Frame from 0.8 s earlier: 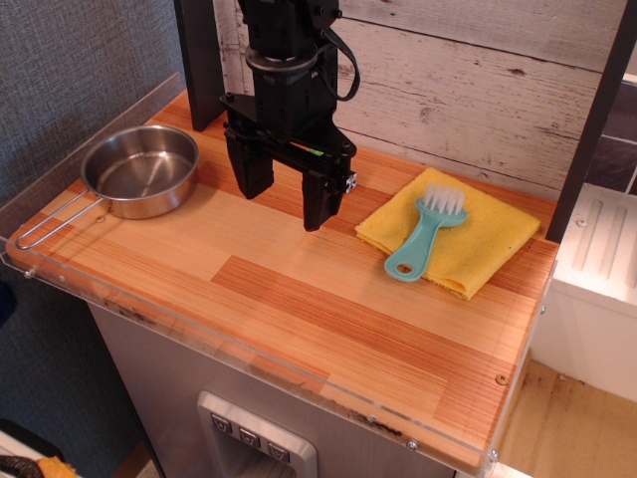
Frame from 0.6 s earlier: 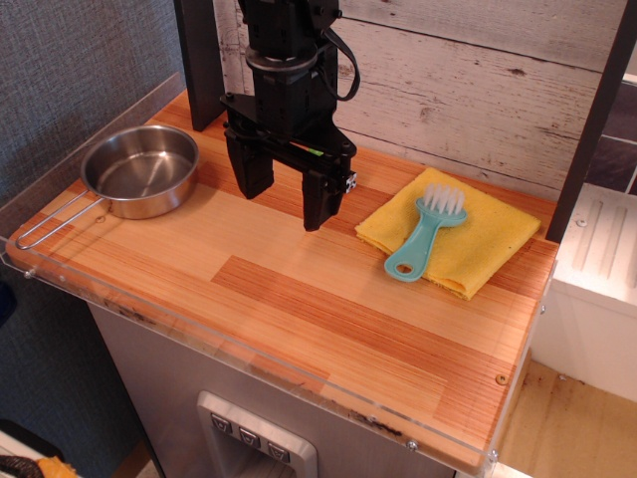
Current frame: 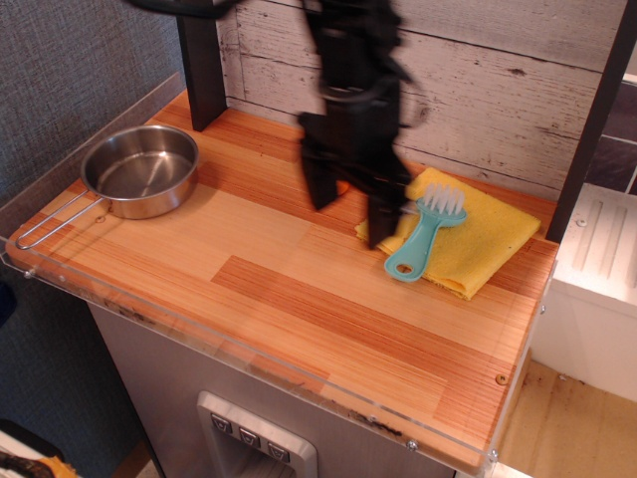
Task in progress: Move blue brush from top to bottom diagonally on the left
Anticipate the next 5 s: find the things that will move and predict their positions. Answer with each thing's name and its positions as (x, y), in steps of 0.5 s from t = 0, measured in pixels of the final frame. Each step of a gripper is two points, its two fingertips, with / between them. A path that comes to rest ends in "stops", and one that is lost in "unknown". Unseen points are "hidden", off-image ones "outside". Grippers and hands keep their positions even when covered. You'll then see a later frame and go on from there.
blue brush with white bristles: (427, 231) (427, 231) (427, 231) (426, 231) (422, 228) (418, 206) (333, 201) (248, 196) (223, 220) (214, 240) (209, 249)
black robot gripper: (322, 206)/(378, 244) (380, 211)/(442, 246) (384, 228)/(448, 257) (388, 240)/(446, 265) (393, 245)/(428, 261) (390, 220)/(425, 238) (306, 214)/(340, 233) (221, 208)/(255, 228) (196, 236)/(229, 254) (185, 253)/(229, 273) (186, 235)/(244, 262)

